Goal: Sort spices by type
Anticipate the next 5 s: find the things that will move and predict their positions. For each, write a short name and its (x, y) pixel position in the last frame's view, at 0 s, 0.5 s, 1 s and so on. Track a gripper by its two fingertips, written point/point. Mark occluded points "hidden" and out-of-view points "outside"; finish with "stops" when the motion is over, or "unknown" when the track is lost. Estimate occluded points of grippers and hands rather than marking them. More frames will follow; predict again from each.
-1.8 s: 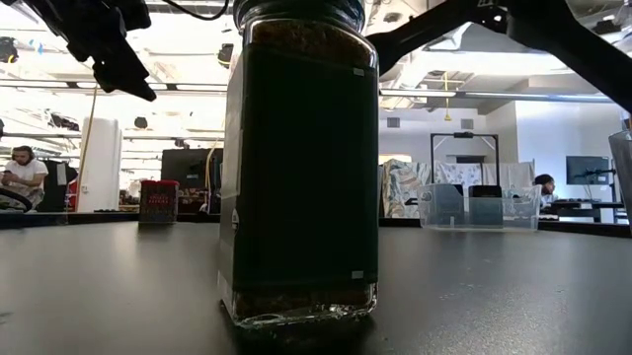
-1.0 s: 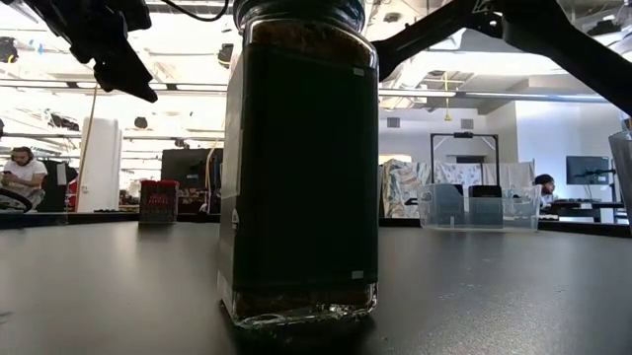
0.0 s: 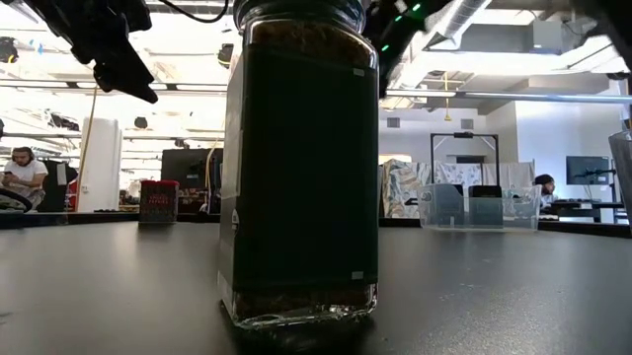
dark rectangular spice tin: hidden hidden hidden (485, 166) (483, 196) (497, 195) (496, 195) (496, 199) (494, 205) stops
robot's right gripper: (343, 119)/(346, 123) (425, 104)/(426, 109) (492, 124)/(490, 128) (474, 152)/(470, 152) (479, 182)/(471, 180) (496, 184)/(488, 183) (491, 184)/(485, 184) (492, 184)/(485, 184) (494, 184)/(486, 184) (497, 184)/(488, 183) (481, 161)/(475, 159)

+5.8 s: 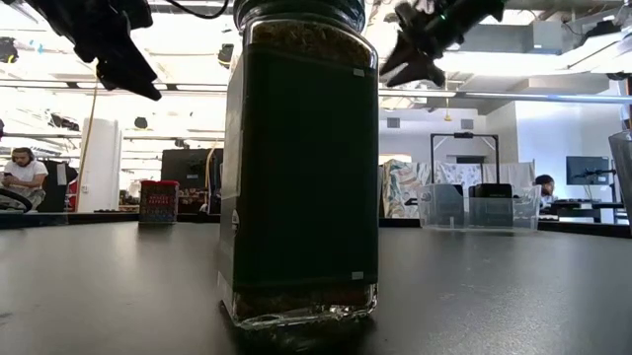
green-labeled glass oregano jar: (299, 153) (299, 153) (299, 153) (299, 153) (299, 153) (299, 153) (299, 153) (299, 153) (299, 153) (299, 153) (233, 150)
robot's left gripper: (160, 96)/(155, 80) (158, 97)/(155, 80) (158, 98)/(151, 79) (188, 84)/(188, 63) (241, 55)/(255, 30) (144, 0)/outside outside outside outside outside outside
robot's right gripper: (382, 78)/(391, 90) (355, 42)/(364, 58) (411, 38)/(421, 55) (465, 95)/(474, 108) (544, 131)/(543, 145) (549, 126)/(545, 142) (514, 20)/(503, 83) outside outside outside/(371, 16) outside/(327, 31)

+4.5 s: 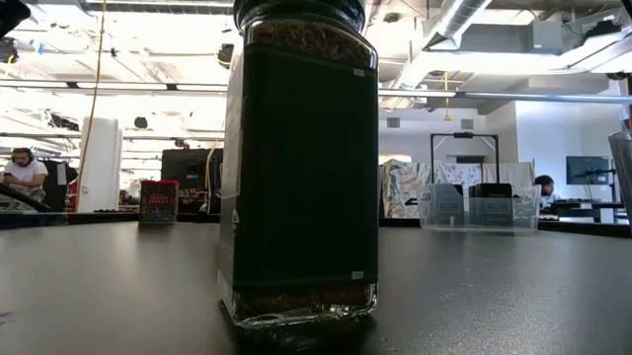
green-labeled glass oregano jar: (299, 153) (233, 150) (223, 146) (249, 150) (274, 153) (284, 155) stops
robot's right gripper: outside/(371, 16) outside/(327, 31) (185, 9)/(323, 97) (222, 34)/(328, 102) outside/(342, 40) outside/(392, 28) outside/(496, 20) outside outside/(420, 90) (194, 63)/(344, 135) (225, 100)/(324, 141)

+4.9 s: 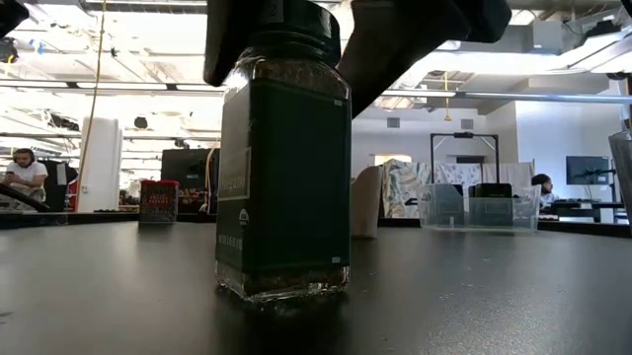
green-labeled glass oregano jar: (284, 155) (278, 157) (322, 101) (360, 62) (358, 87) (301, 100) (282, 138) (278, 167) (279, 181) stops
robot's left gripper: outside outside outside (125, 93)/(90, 73) (177, 114)/(165, 105) (179, 121)/(168, 113) (169, 125)/(154, 113) stops
robot's right gripper: (217, 95)/(328, 140) (236, 114)/(306, 141) outside/(324, 27) (362, 65)/(370, 63) (361, 63)/(364, 79) (299, 74)/(301, 89) (281, 118)/(283, 126) (277, 151)/(280, 154) (277, 163)/(278, 164) stops

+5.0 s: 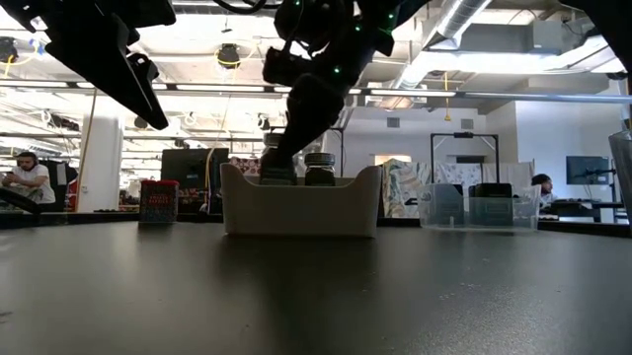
robot's left gripper: (167, 126)/(152, 115) (167, 126)/(152, 115) (167, 126)/(152, 115) (167, 126)/(152, 115) (167, 126)/(153, 115) (167, 126)/(153, 115) (166, 126)/(154, 113) (178, 122)/(173, 108) (231, 106)/(243, 90) (235, 122)/(249, 111) (193, 140)/(207, 134)
robot's right gripper: (276, 162)/(278, 164) (272, 160)/(274, 161) (274, 161)/(275, 162) (272, 159)/(274, 161) (271, 150)/(273, 152) (289, 79)/(301, 97) (373, 79)/(395, 101) (570, 92)/(599, 112) (524, 46)/(537, 67) (497, 53)/(504, 80) (472, 69)/(487, 93)

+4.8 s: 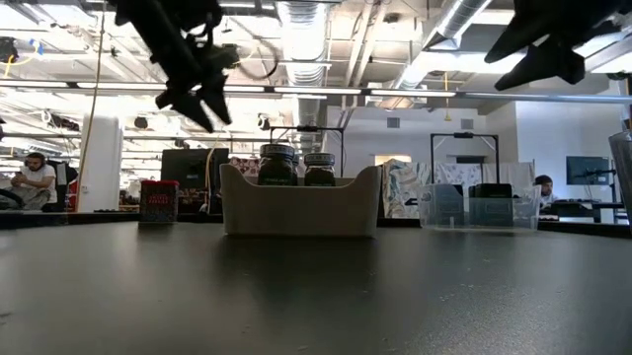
red smoked paprika tin: (158, 202) (158, 202) (158, 202) (158, 202) (158, 202) (158, 202) (158, 202) (164, 186) (173, 158) (243, 74) (361, 51)
robot's left gripper: (217, 129)/(231, 122) (179, 144)/(195, 139) (178, 140)/(199, 136) (188, 139)/(212, 134) (205, 160)/(219, 156) (178, 174)/(179, 176) (153, 187)/(154, 189) (151, 187)/(153, 189) (158, 154)/(164, 156) (215, 66)/(229, 57) (327, 32)/(347, 11)
robot's right gripper: (485, 64)/(497, 90) (458, 77)/(476, 101) (453, 84)/(472, 107) (450, 89)/(470, 111) (450, 90)/(470, 111) (449, 90)/(469, 111) (449, 89)/(469, 111) (449, 89)/(469, 111) (460, 101)/(480, 119) (508, 135)/(525, 144) (522, 129)/(532, 140)

